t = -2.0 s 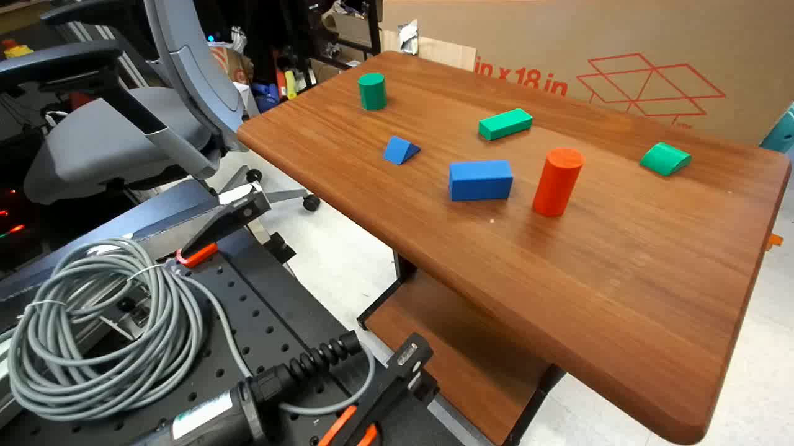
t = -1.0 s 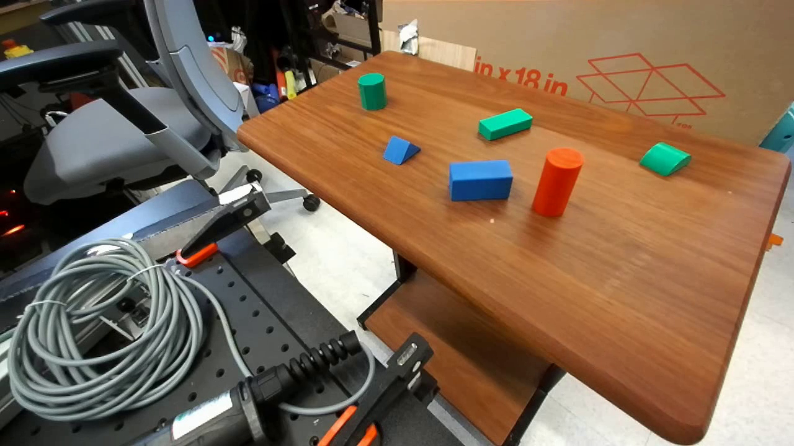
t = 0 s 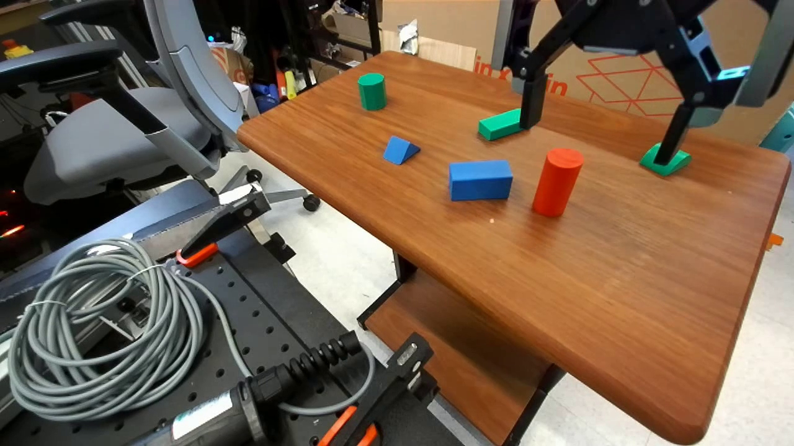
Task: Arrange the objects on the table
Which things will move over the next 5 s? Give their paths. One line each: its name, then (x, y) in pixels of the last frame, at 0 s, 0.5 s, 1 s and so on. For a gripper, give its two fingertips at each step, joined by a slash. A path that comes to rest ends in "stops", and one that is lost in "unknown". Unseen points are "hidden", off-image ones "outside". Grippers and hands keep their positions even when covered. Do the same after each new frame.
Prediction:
red cylinder: (558, 182) (558, 182) (560, 183) (552, 176) (494, 131) (437, 86) (359, 88) (329, 109) (329, 141) (334, 168) (343, 156)
gripper: (659, 161)/(535, 130) (634, 183)/(527, 154) (609, 189)/(532, 170) (585, 185)/(551, 177) (589, 141)/(554, 135) (479, 72)/(449, 71) (374, 79)/(347, 81) (341, 103)/(313, 106) (345, 132)/(318, 138) (348, 159)/(322, 166) (356, 144)/(331, 152)

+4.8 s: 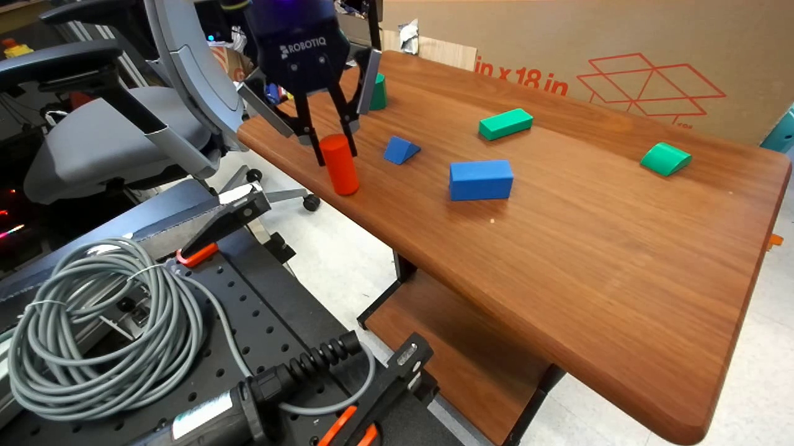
red cylinder: (339, 165) (350, 145) (350, 152) stops
blue rectangular block: (480, 181) (480, 181) (480, 181) (480, 181) (480, 181) (480, 181) (480, 181) (480, 181) (480, 181) (480, 181) (468, 160)
gripper: (352, 153)/(326, 161) (362, 133)/(338, 141) (363, 139)/(339, 147) (378, 130)/(324, 146) (410, 19)/(324, 43) outside (531, 63)/(438, 48) (517, 162)/(466, 120) (497, 184)/(484, 140) (497, 200)/(498, 164) (493, 180)/(493, 166)

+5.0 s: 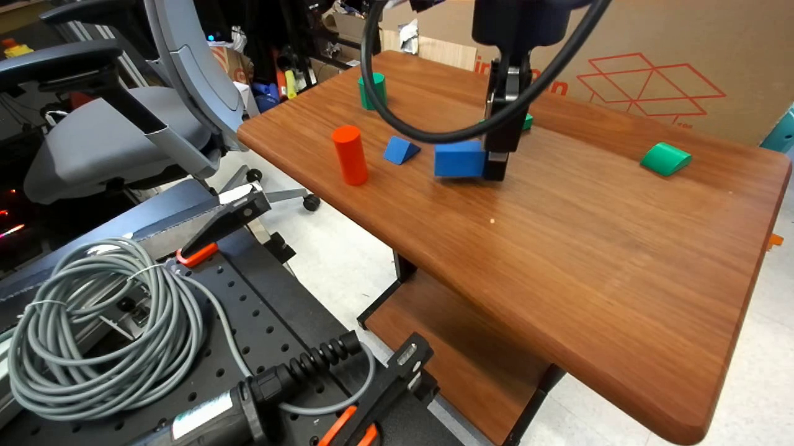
blue rectangular block: (468, 160) (493, 63) (515, 44) (523, 47) (509, 83) (501, 100) (501, 107) stops
gripper: (493, 180)/(493, 166) (527, 87)/(523, 75) (562, 33)/(553, 24) (560, 64)/(550, 53) (537, 96)/(527, 86) (530, 111)/(519, 101) (530, 117)/(517, 107) (538, 118)/(510, 98) (560, 82)/(509, 62) (591, 38)/(502, 37) (497, 104)/(425, 97)

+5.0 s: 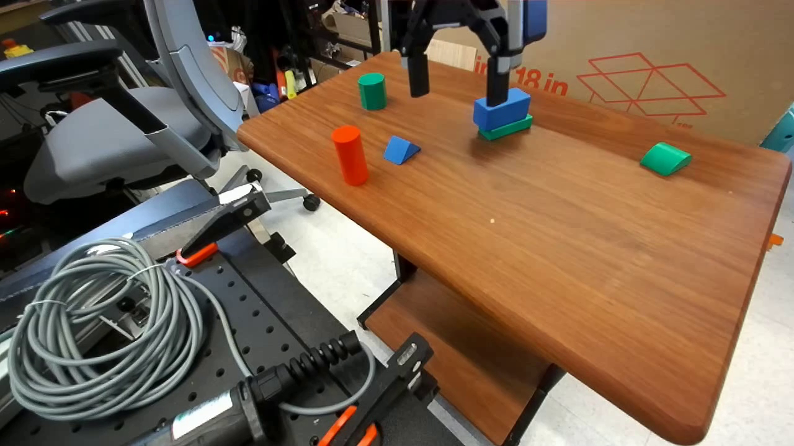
blue triangular block: (401, 150) (401, 150) (401, 150) (401, 150) (401, 150) (403, 146) (438, 105) (474, 64) (494, 48) (493, 69) (494, 79)
gripper: (497, 104)/(425, 97) (430, 129)/(372, 114) (426, 146)/(367, 132) (426, 154)/(369, 139) (423, 162)/(379, 150) (408, 156)/(388, 151) (430, 128)/(409, 124) (490, 51)/(466, 47) (502, 65)/(479, 60) (498, 86)/(477, 80) (499, 91)/(478, 85)

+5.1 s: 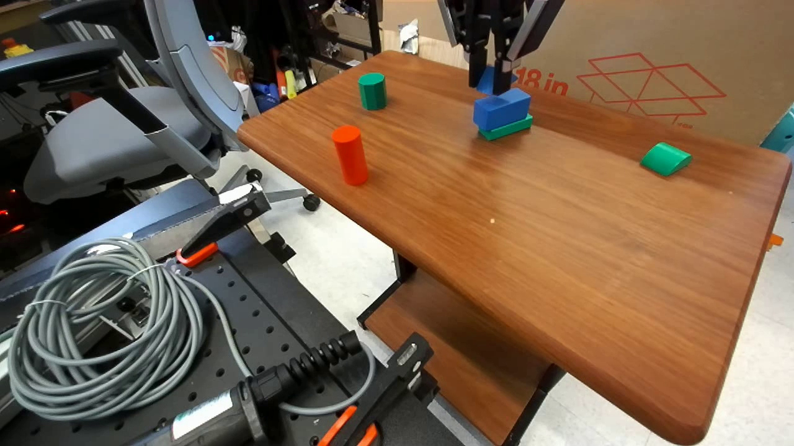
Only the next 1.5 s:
gripper: (500, 92)/(479, 86) (504, 100)/(484, 94) (512, 94)/(471, 81) outside

